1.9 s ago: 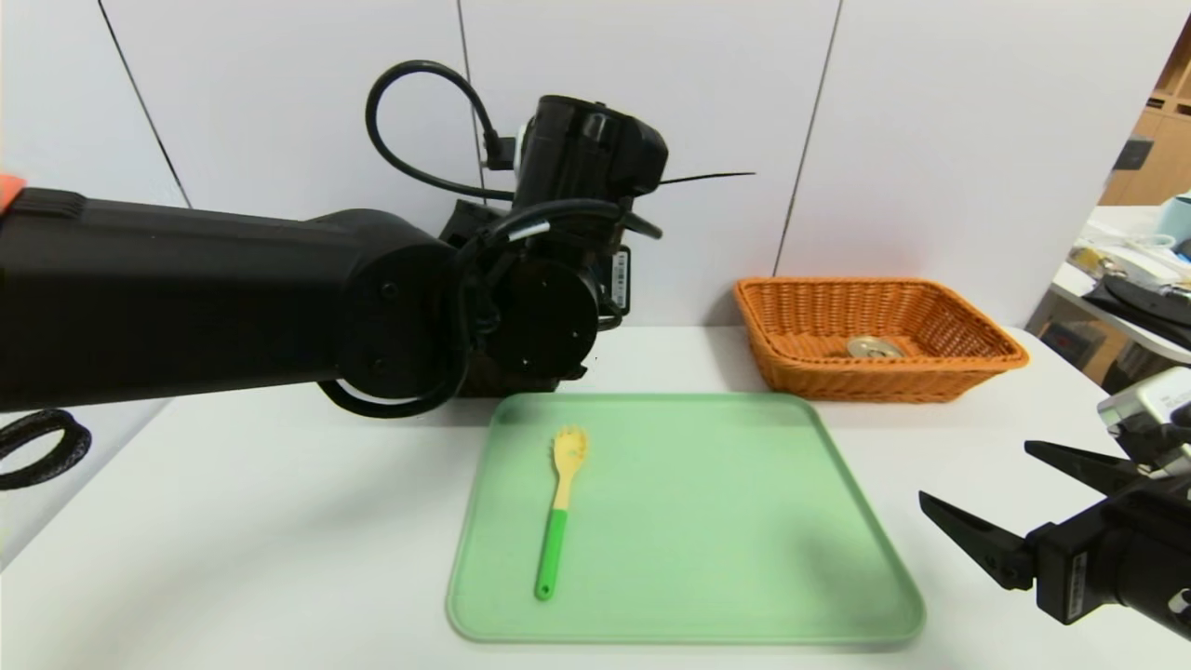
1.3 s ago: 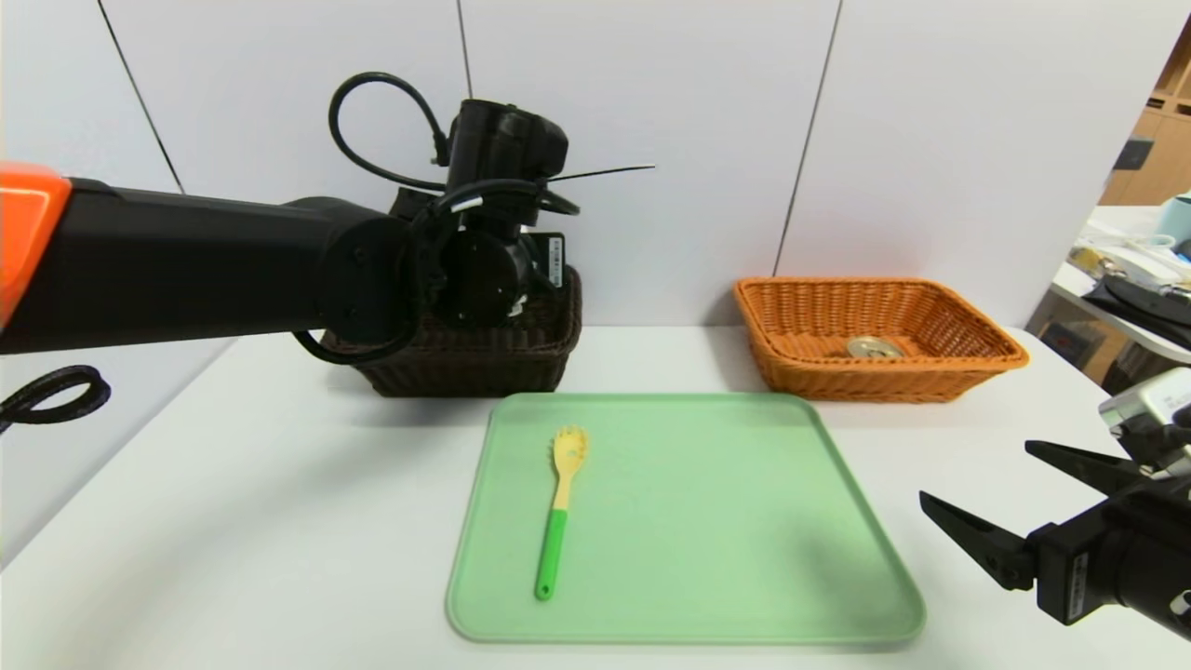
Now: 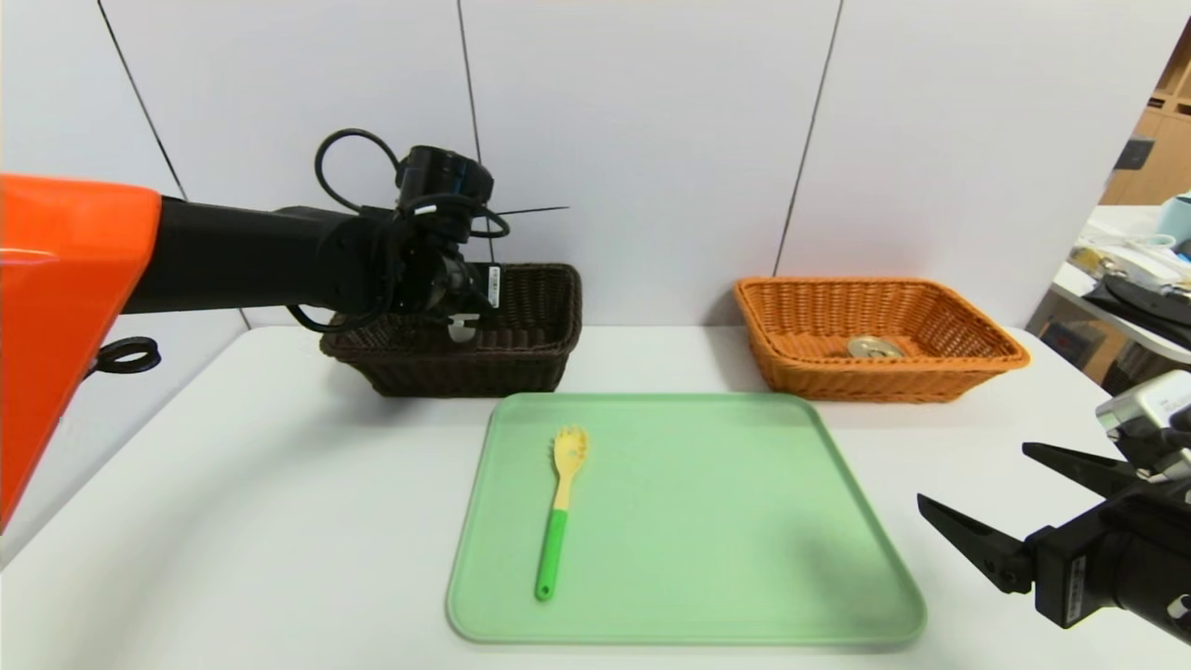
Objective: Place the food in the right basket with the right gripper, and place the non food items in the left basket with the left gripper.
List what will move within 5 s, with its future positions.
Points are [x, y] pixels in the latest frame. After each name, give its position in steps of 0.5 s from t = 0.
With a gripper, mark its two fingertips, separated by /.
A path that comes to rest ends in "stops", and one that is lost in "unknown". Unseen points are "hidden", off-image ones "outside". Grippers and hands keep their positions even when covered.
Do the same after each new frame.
small white block: [463, 324] [480, 330] [496, 336] stops
robot's left gripper: [455, 290]/[473, 291] [454, 299]/[476, 300] [436, 298]/[493, 299] [415, 283]/[493, 284] [411, 363]/[517, 369] [413, 461]/[533, 473] [476, 503]/[594, 522] [480, 516]/[589, 533] [492, 504]/[595, 517] [483, 483]/[580, 492] [478, 489]/[573, 498]

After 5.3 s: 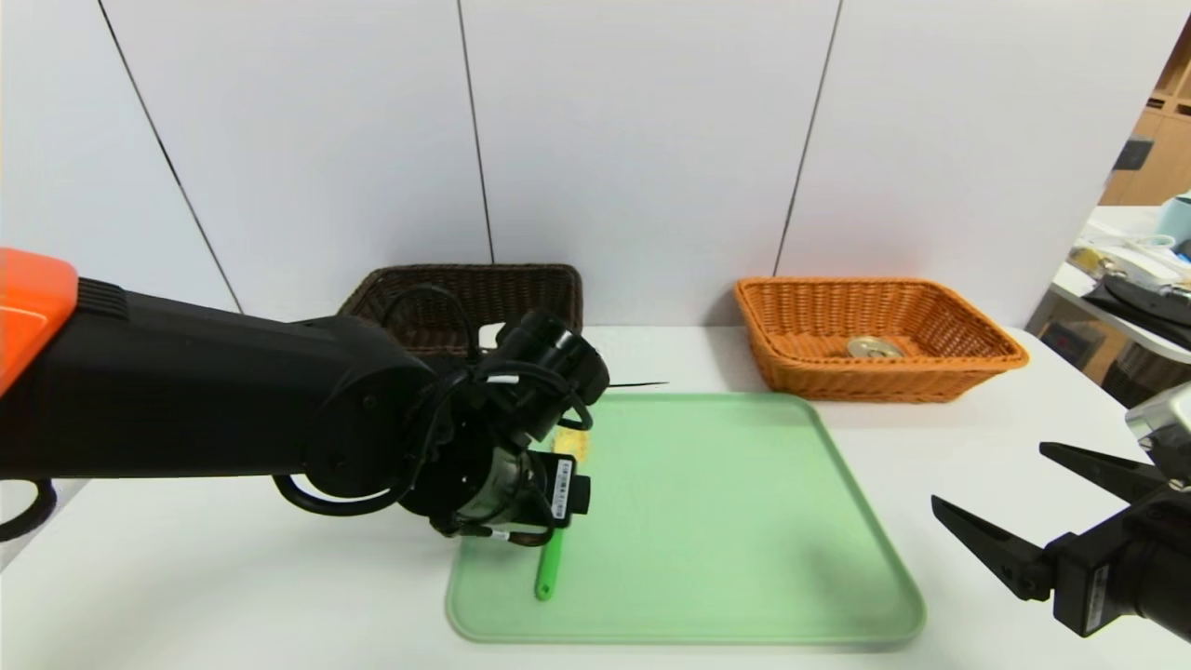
robot's left gripper: [476, 491]/[574, 502] [479, 489]/[581, 504] [469, 499]/[575, 518] [481, 496]/[584, 515] [485, 499]/[584, 517] [491, 506]/[588, 521] [497, 498]/[590, 511] [493, 497]/[582, 508] [491, 502]/[580, 515] [499, 510]/[565, 519] [533, 519]/[536, 520]

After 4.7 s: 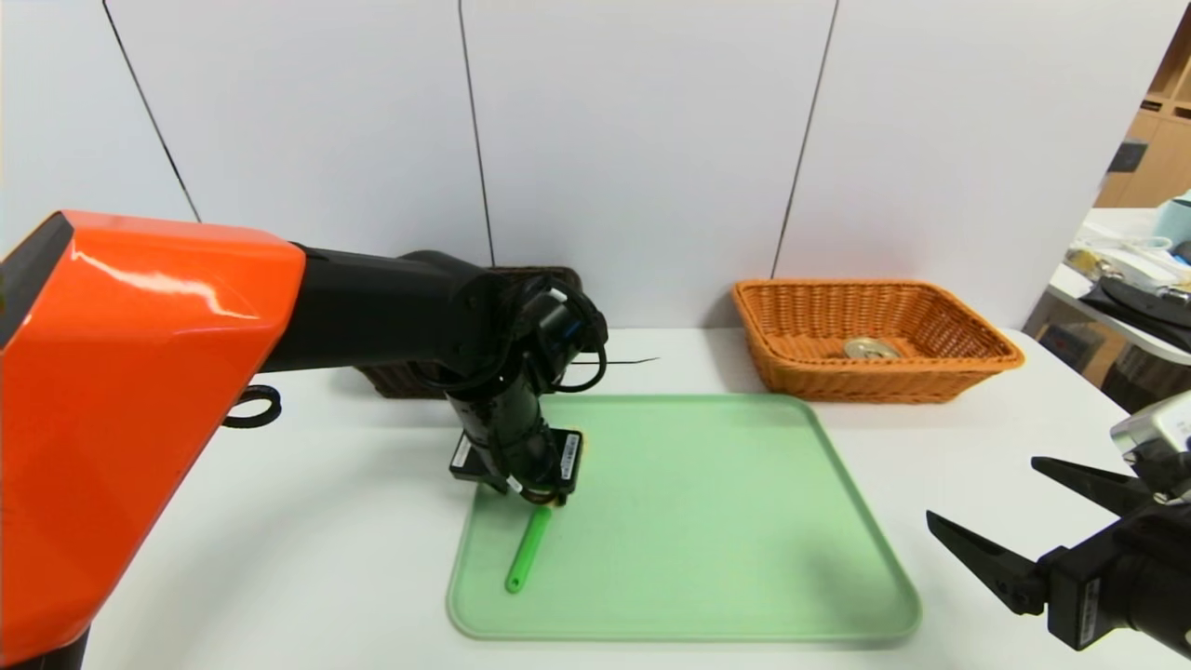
wooden pasta spoon with green handle: [545, 508] [534, 508] [522, 490] [509, 467] [475, 351] [454, 253] [452, 259] [456, 267] [460, 264] [465, 268] [472, 281]
robot's left gripper: [509, 512]/[558, 519] [533, 519]/[535, 520] [531, 507]/[533, 507] [516, 455]/[519, 455] [477, 337]/[480, 337] [457, 231]/[460, 231] [455, 266]/[457, 267] [459, 281]/[461, 281] [461, 243]/[463, 243] [466, 258]/[468, 258] [472, 269]/[474, 269]

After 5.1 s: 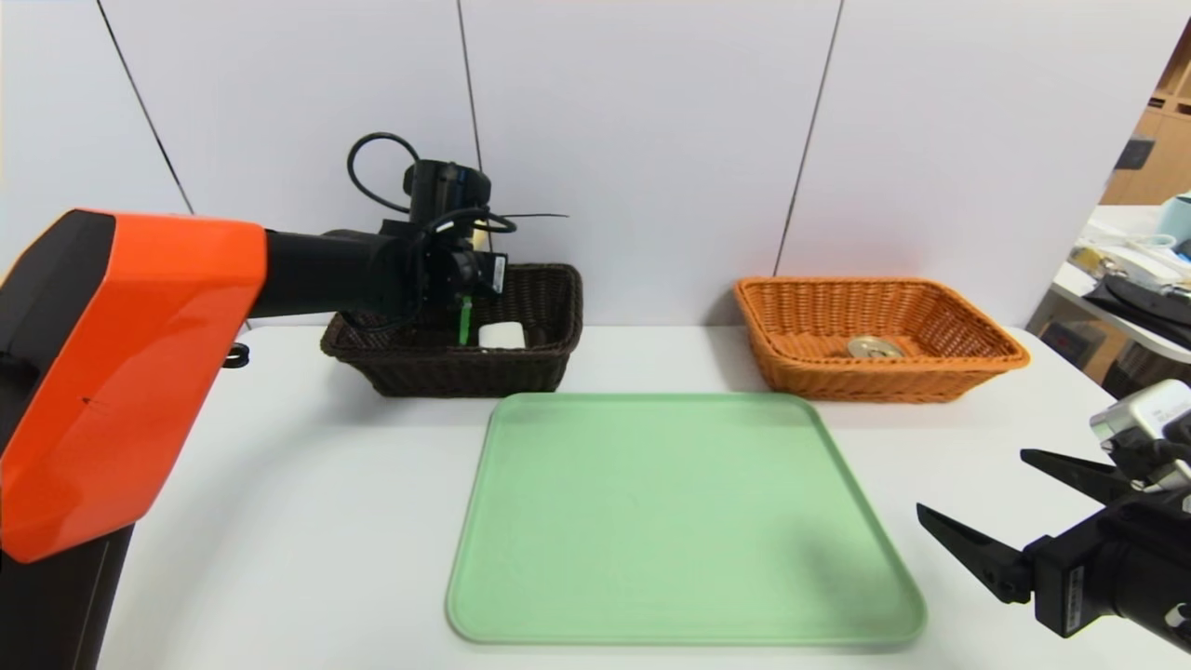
wooden pasta spoon with green handle: [473, 283] [474, 316] stops
robot's left gripper: [472, 271]/[474, 271] [454, 273]/[493, 277] [418, 284]/[482, 291] [367, 319]/[452, 329] [288, 363]/[399, 374] [184, 405]/[316, 411] [67, 462]/[218, 455] outside/[134, 496] outside/[127, 497] outside/[130, 538] [15, 552]/[153, 591]
robot's right gripper: [929, 511]/[1029, 459] [929, 511]/[1029, 459] [928, 510]/[1028, 458] [928, 508]/[1028, 455] [940, 494]/[1048, 447] [975, 491]/[1097, 453] [1030, 498]/[1169, 468] [1117, 507]/outside [1148, 481]/outside outside outside

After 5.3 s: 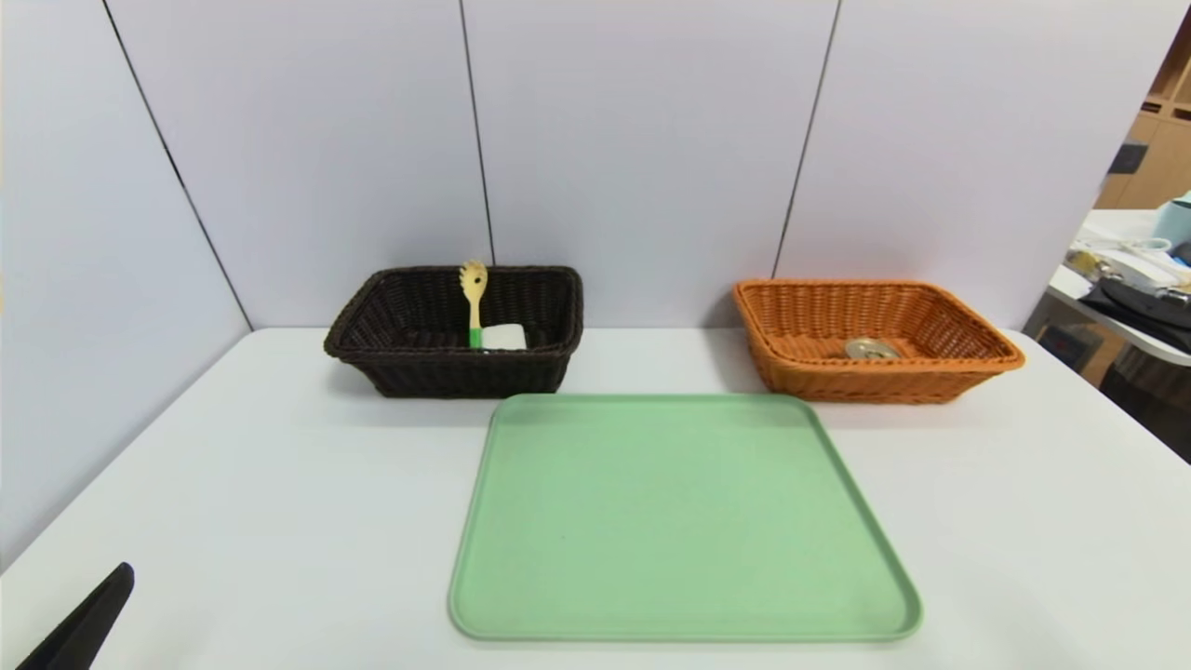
robot's left gripper: outside/[127, 579] outside/[83, 602] outside/[39, 603] outside/[73, 631] outside outside outside [9, 630]/outside outside outside outside

